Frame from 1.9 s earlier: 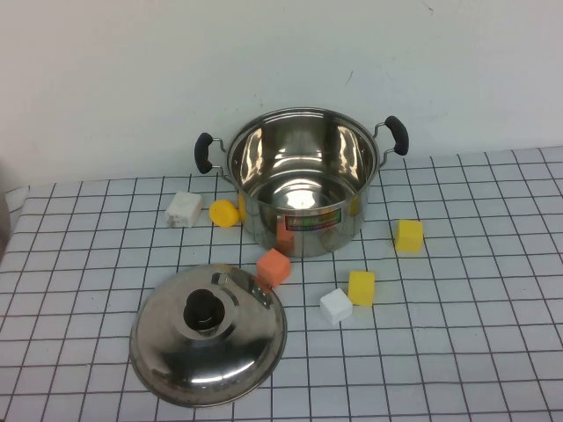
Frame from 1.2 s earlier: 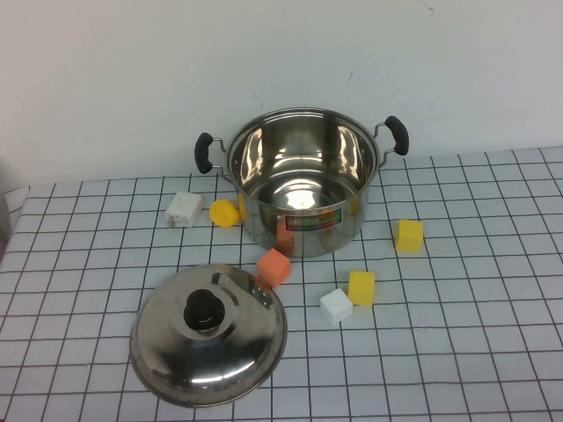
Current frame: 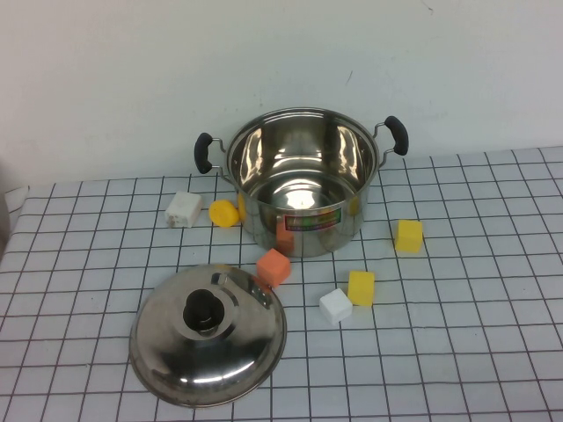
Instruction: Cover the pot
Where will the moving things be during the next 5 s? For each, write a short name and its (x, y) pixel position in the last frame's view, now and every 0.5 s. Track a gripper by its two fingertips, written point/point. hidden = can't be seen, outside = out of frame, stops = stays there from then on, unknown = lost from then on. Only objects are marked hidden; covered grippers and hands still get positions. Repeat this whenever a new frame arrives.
steel pot lid with black knob: (208, 335) (208, 335) (208, 335) (208, 335) (208, 335) (208, 335) (208, 335) (208, 335) (206, 335) (190, 317) (165, 236)
robot's left gripper: outside outside outside (41, 159)/(41, 158) (132, 232)/(145, 235) (168, 295)/(215, 308) (179, 312)/(223, 323) (184, 283)/(227, 284) (183, 295)/(219, 294) (165, 283)/(191, 282) (133, 187)/(164, 186)

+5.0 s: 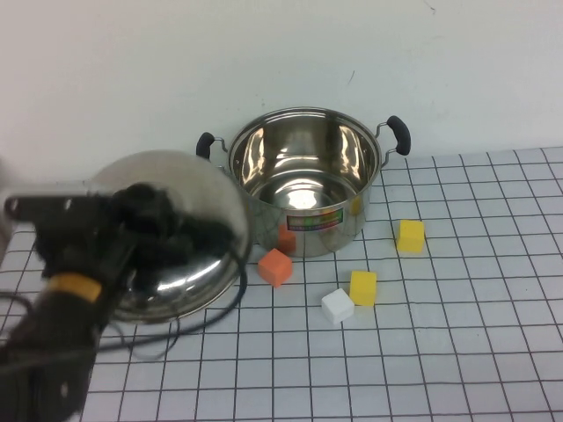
steel pot lid with black knob: (165, 236) (245, 148) (293, 142) (296, 142) (300, 143) (303, 144) (302, 149) (302, 154) stops
robot's left gripper: (133, 187)/(164, 186) (225, 87)/(254, 88) (285, 90)/(310, 93) (301, 102)/(324, 106) (289, 92)/(312, 94) (295, 104)/(318, 106) (296, 111)/(318, 113) (295, 114)/(328, 118) (289, 96)/(327, 100) (275, 48)/(304, 52) outside

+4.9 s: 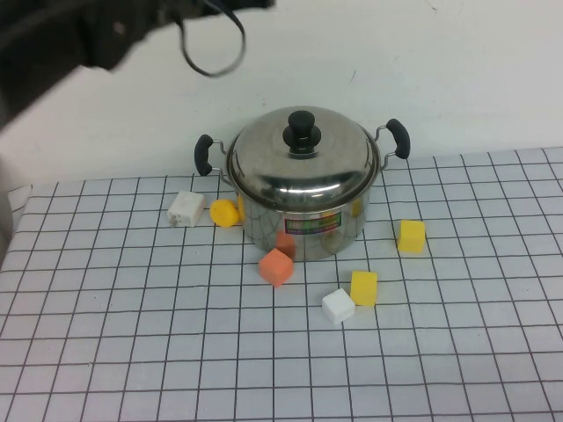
robot's left gripper: outside (128, 61)/(128, 61) (30, 268)/(30, 268) outside outside outside outside outside stops

